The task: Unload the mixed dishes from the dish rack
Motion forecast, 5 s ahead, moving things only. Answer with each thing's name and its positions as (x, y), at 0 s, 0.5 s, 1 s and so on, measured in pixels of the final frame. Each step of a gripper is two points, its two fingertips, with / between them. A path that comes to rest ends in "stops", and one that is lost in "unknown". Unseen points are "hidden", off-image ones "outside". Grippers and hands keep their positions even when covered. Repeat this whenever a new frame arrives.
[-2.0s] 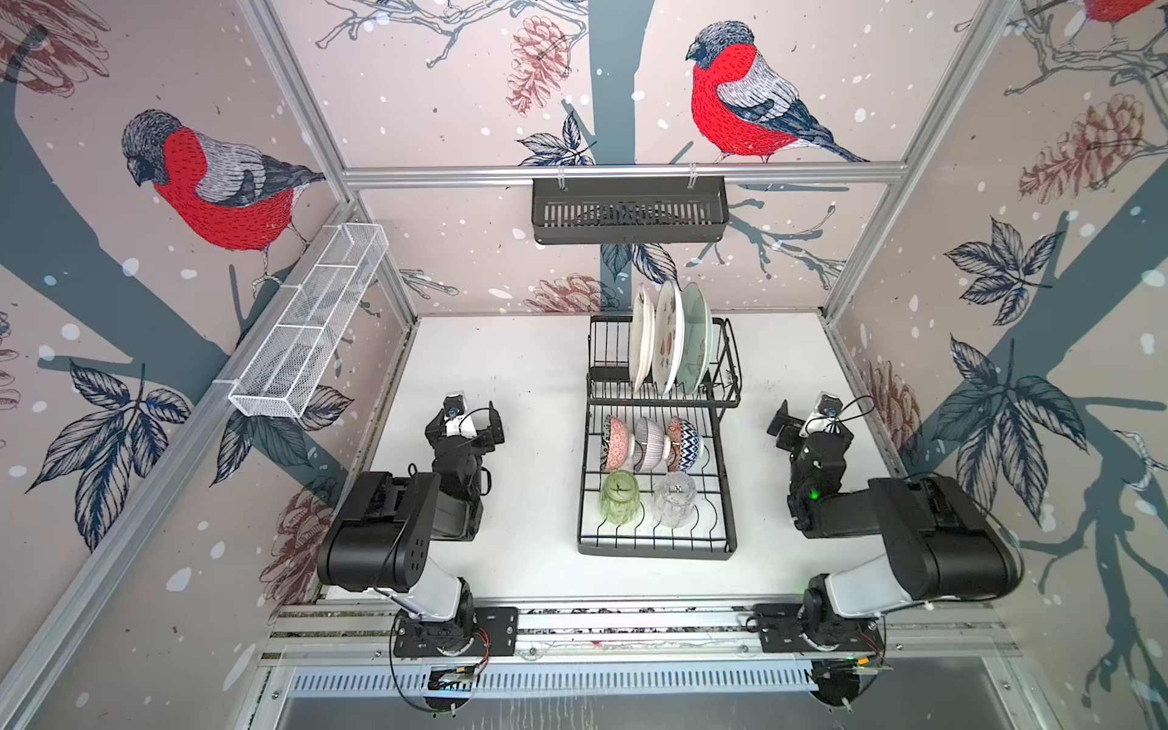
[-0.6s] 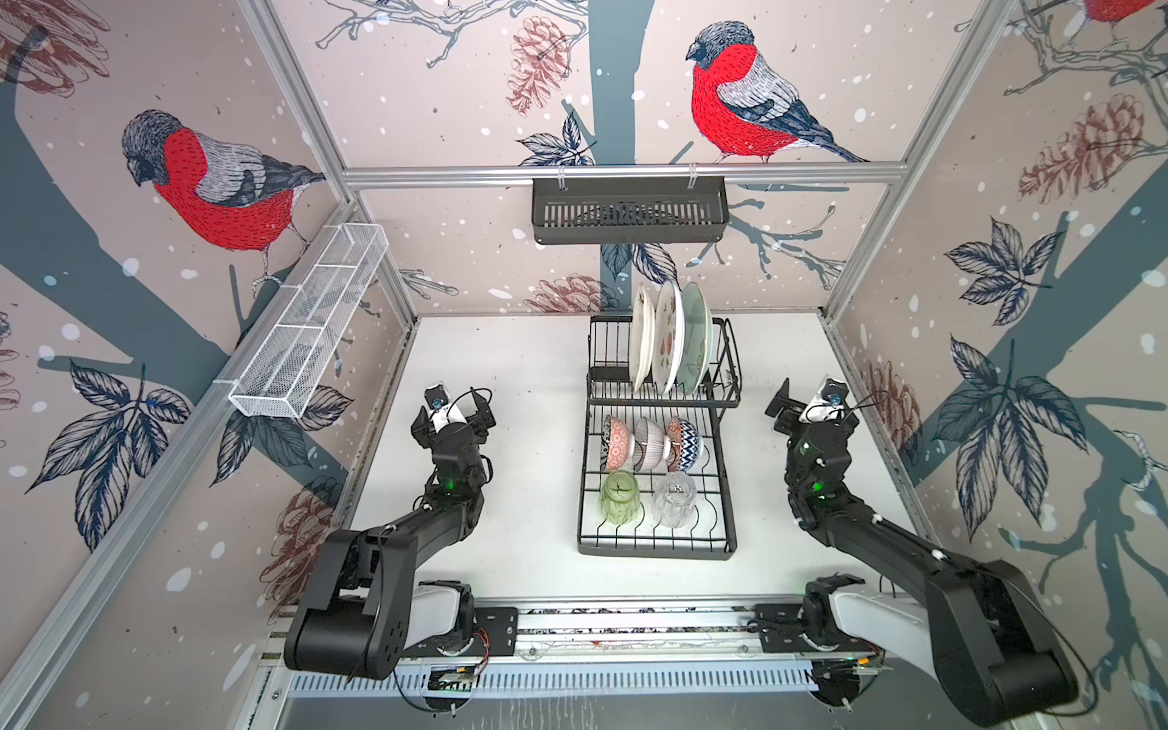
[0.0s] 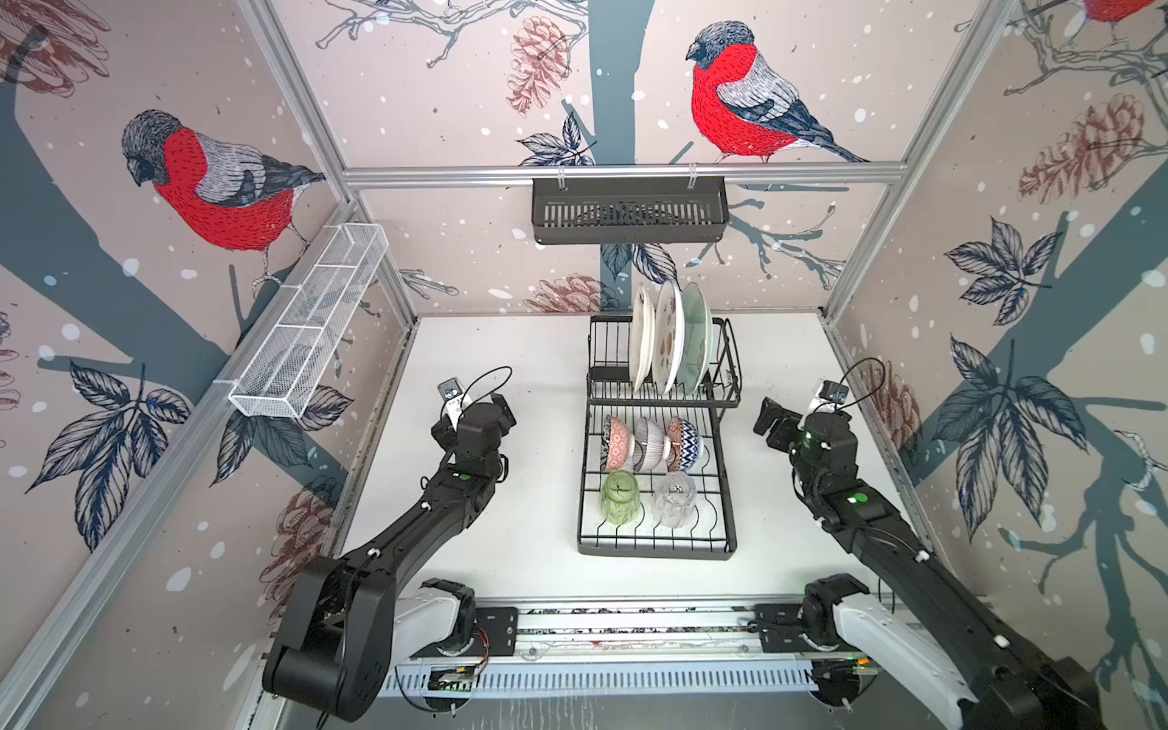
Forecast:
clear glass tumbler: (675, 498) (675, 498) (675, 498) (675, 498) (675, 498) (675, 498) (675, 497) (676, 493) (678, 484) (676, 472) (668, 460)
left gripper: (438, 420)/(498, 396) (467, 431)/(513, 416) (486, 436)/(523, 421) (505, 441)/(534, 426) (517, 443)/(541, 428) (519, 442)/(544, 428) (520, 443)/(546, 429) (519, 441)/(547, 428) (517, 435)/(550, 426) (529, 437)/(559, 429) (558, 447)/(574, 441)
right gripper: (765, 398)/(810, 418) (723, 431)/(748, 449) (698, 453)/(726, 469) (674, 476)/(703, 488) (657, 489)/(688, 499) (656, 489)/(684, 499) (661, 487)/(686, 499) (669, 479)/(689, 493) (675, 467)/(692, 485) (674, 452)/(691, 474) (668, 446)/(681, 464)

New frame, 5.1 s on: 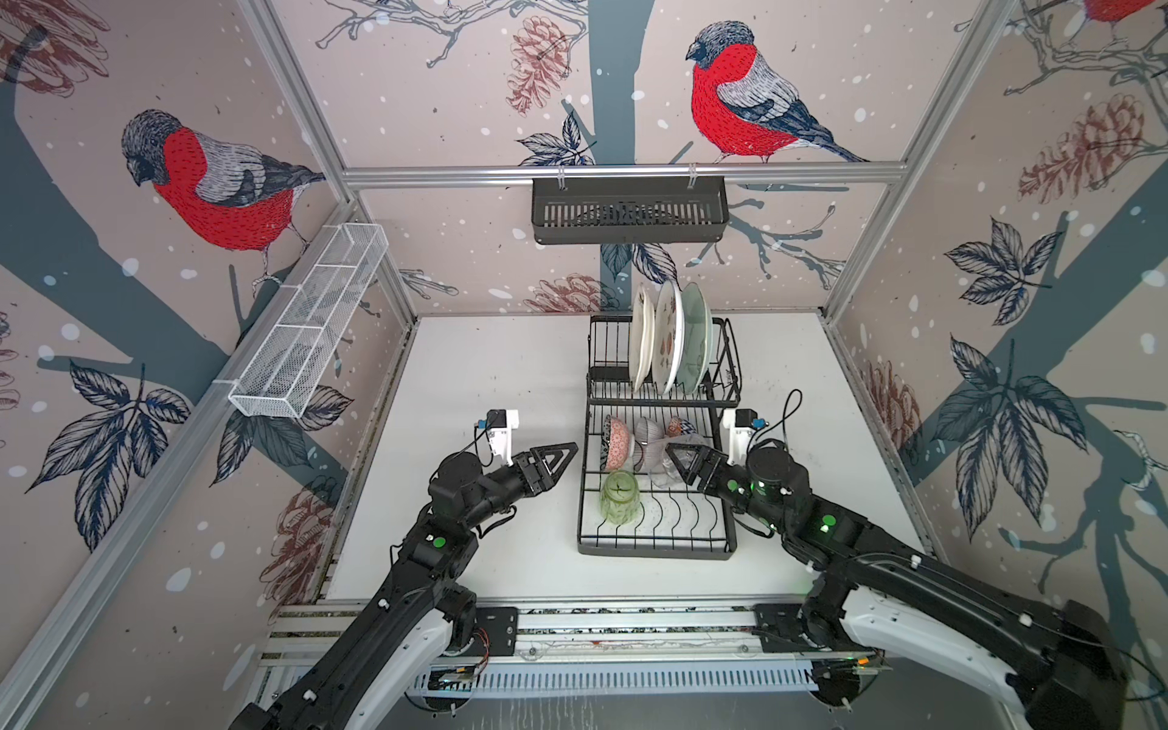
clear glass tumbler: (666, 458) (655, 449) (635, 446) (616, 447) (604, 450) (596, 450) (584, 442) (548, 412) hidden hidden hidden
left gripper: (564, 449)/(577, 443) (569, 445)/(582, 440) (582, 450)/(594, 446) (587, 448)/(597, 443) (584, 444)/(594, 438) (582, 442)/(591, 437) (573, 437)/(583, 432) (540, 413)/(554, 406) (524, 398)/(538, 394) (507, 384)/(523, 381) (489, 374)/(512, 372)
right gripper: (666, 445)/(679, 462) (653, 438)/(666, 454) (634, 433)/(647, 450) (616, 434)/(629, 450) (603, 435)/(616, 452) (593, 436)/(608, 452) (596, 432)/(616, 450) (613, 425)/(638, 449) (642, 434)/(664, 460) (671, 443)/(690, 470) (683, 447)/(701, 474)

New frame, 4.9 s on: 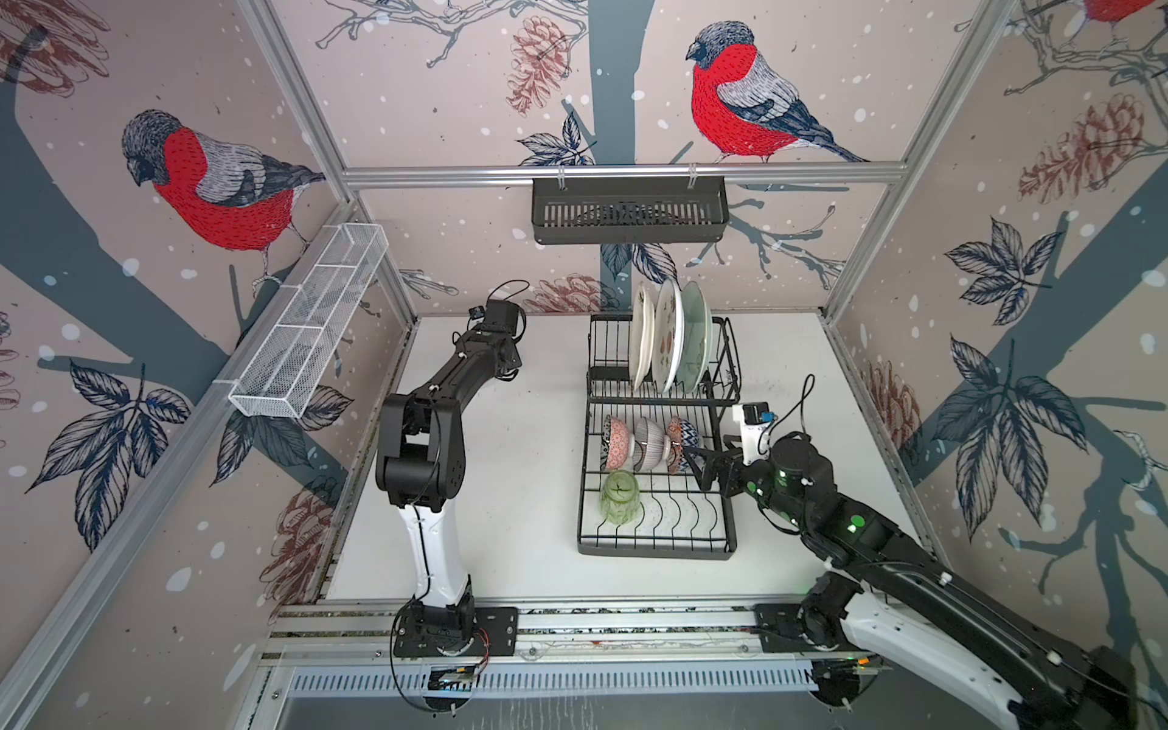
left gripper: (495, 374)/(513, 372) (478, 369)/(513, 366) (477, 365)/(519, 362) (496, 389)/(522, 380) (507, 404)/(527, 395) (511, 411)/(531, 402) (517, 415)/(537, 408) (524, 419)/(544, 412) (529, 416)/(551, 412) (531, 416)/(556, 414) (537, 423)/(564, 423)
right gripper: (683, 447)/(701, 474) (683, 447)/(701, 474) (671, 456)/(690, 482) (638, 481)/(659, 504) (613, 490)/(634, 513) (602, 492)/(624, 515) (599, 493)/(621, 515) (598, 487)/(617, 509) (595, 480)/(613, 502) (604, 473)/(618, 495) (610, 465)/(624, 489)

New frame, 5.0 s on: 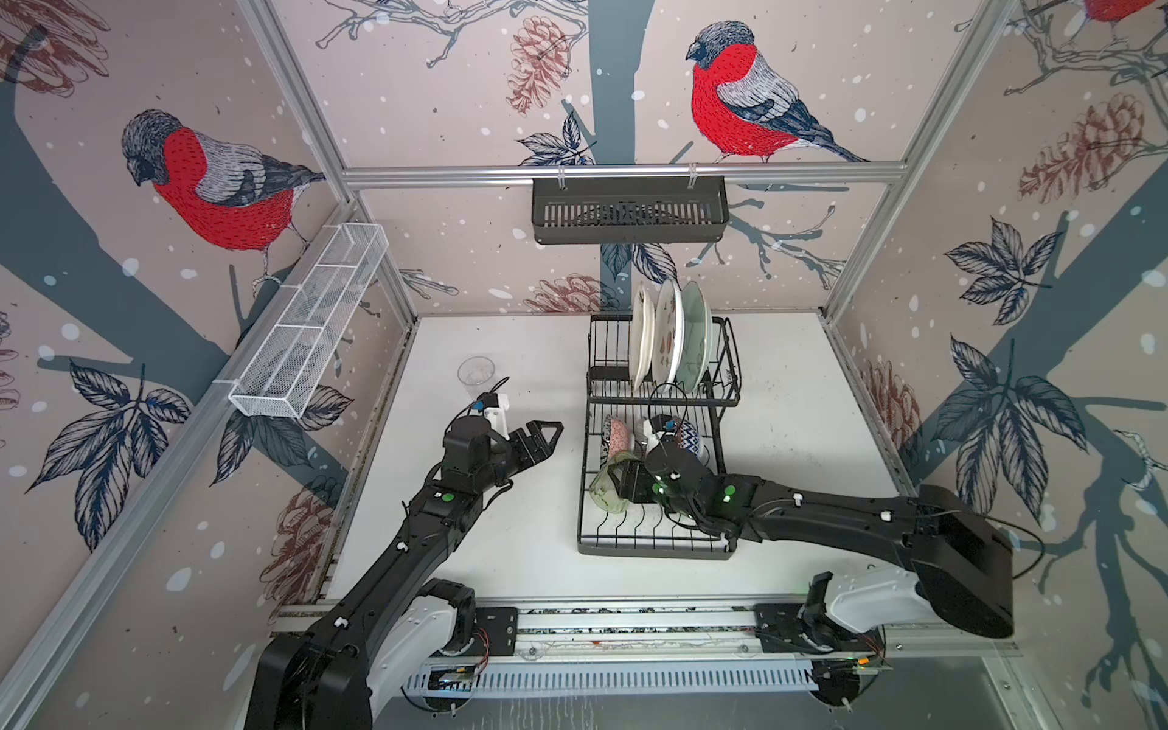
green glass tumbler: (615, 484) (613, 485) (622, 516) (620, 507) (615, 507) (614, 507) (610, 509) (610, 503) (615, 493) (616, 482) (610, 470)
left gripper: (537, 423)/(564, 423) (546, 427)/(575, 427) (546, 427)/(575, 427) (546, 427)/(575, 429) (546, 427)/(575, 429) (546, 429)/(575, 430) (547, 430)/(576, 432) (548, 431)/(577, 433) (549, 432)/(578, 434) (552, 433)/(582, 436) (561, 434)/(591, 440)
right gripper: (610, 465)/(624, 489) (606, 465)/(622, 489) (591, 473)/(610, 495) (608, 489)/(624, 513) (611, 498)/(630, 522) (605, 497)/(624, 519) (598, 498)/(618, 521) (599, 492)/(618, 515) (606, 480)/(624, 502) (611, 468)/(627, 488) (608, 454)/(623, 474)

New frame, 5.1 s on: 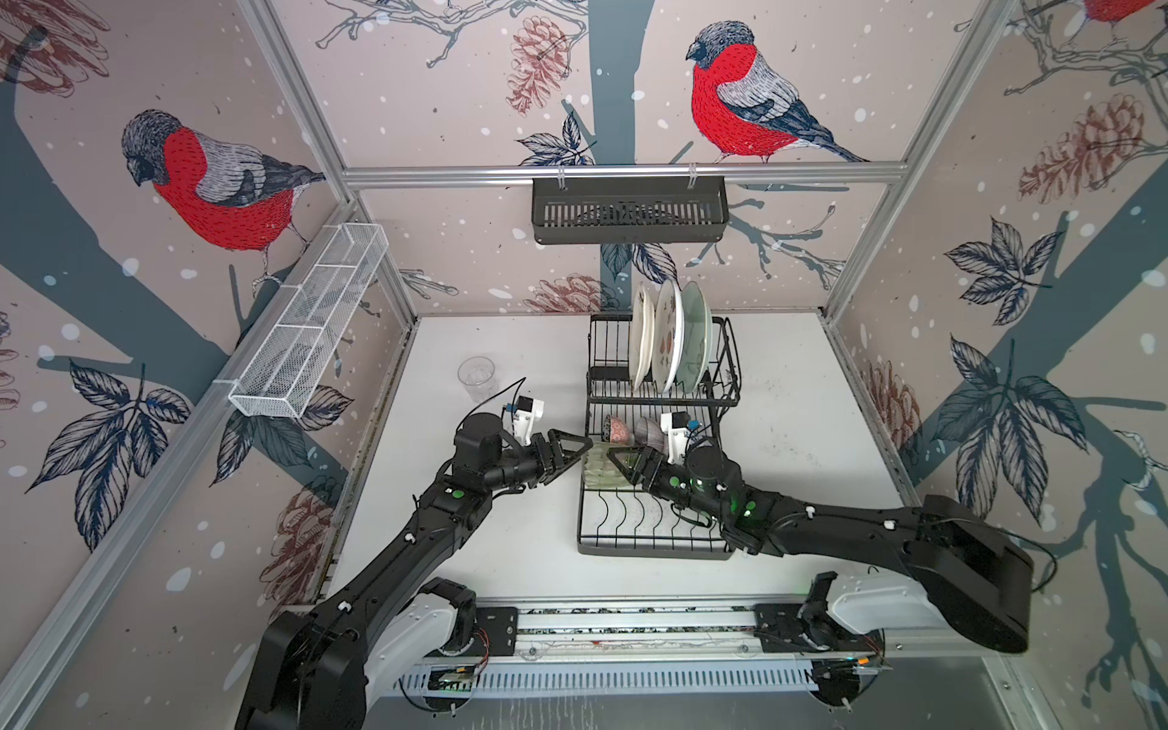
green glass tumbler: (608, 467) (597, 459) (589, 457) (580, 454) (562, 444) (539, 422) (525, 400) (521, 383) (524, 374) stops
left gripper: (564, 434)/(593, 442) (566, 433)/(592, 439) (570, 435)/(589, 438) (572, 437)/(583, 437) (556, 431)/(567, 429) (534, 411)/(548, 409) (524, 392)/(541, 391) (527, 380)/(545, 380) (524, 374)/(551, 372) (511, 361)/(558, 361) (516, 358)/(557, 349)
right gripper: (608, 451)/(622, 471) (598, 442)/(612, 461) (593, 443)/(609, 461) (591, 444)/(609, 463) (591, 447)/(615, 470) (610, 442)/(633, 470) (642, 440)/(662, 468) (679, 440)/(696, 466) (697, 440)/(715, 465) stops

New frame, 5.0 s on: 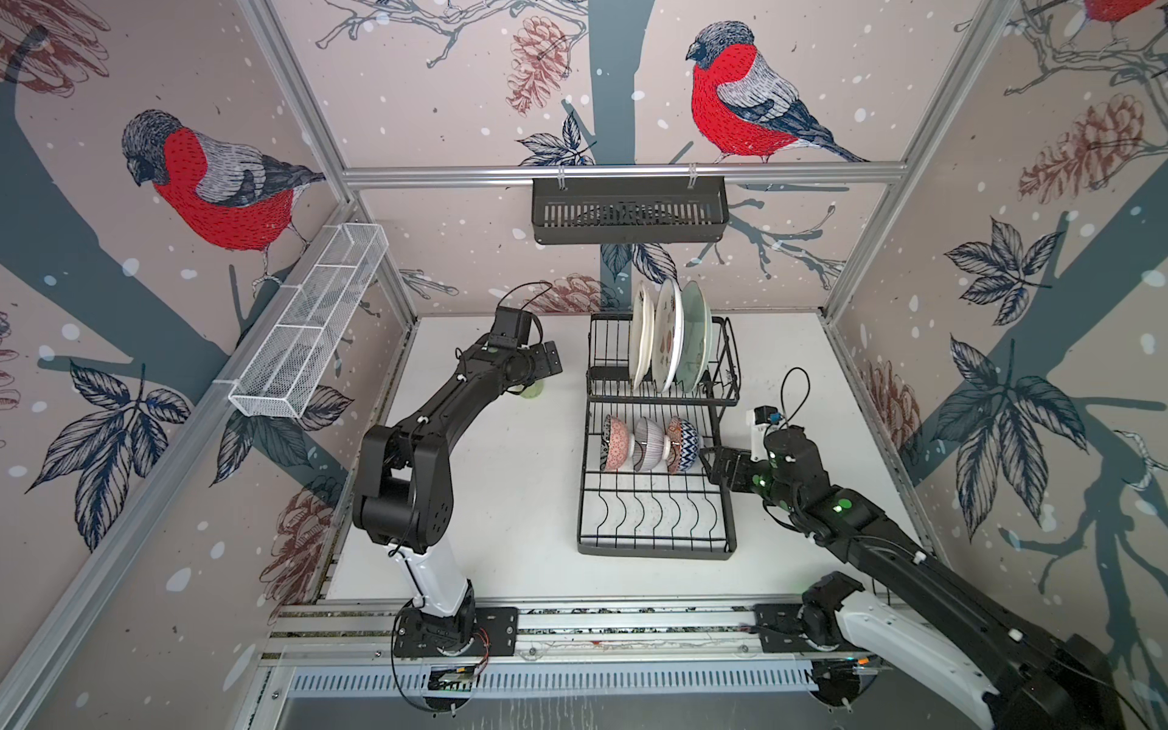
left gripper: (516, 358)/(557, 349) (522, 372)/(556, 366) (527, 387)/(555, 383) (528, 388)/(556, 384) (529, 389)/(557, 385) (529, 394)/(557, 391) (533, 396)/(558, 394) (536, 397)/(562, 396) stops
right gripper: (699, 449)/(717, 474) (687, 455)/(705, 481) (675, 462)/(694, 487) (675, 459)/(693, 482) (673, 453)/(692, 474) (670, 449)/(690, 469) (672, 443)/(690, 465) (674, 443)/(690, 464) (677, 443)/(690, 463) stops

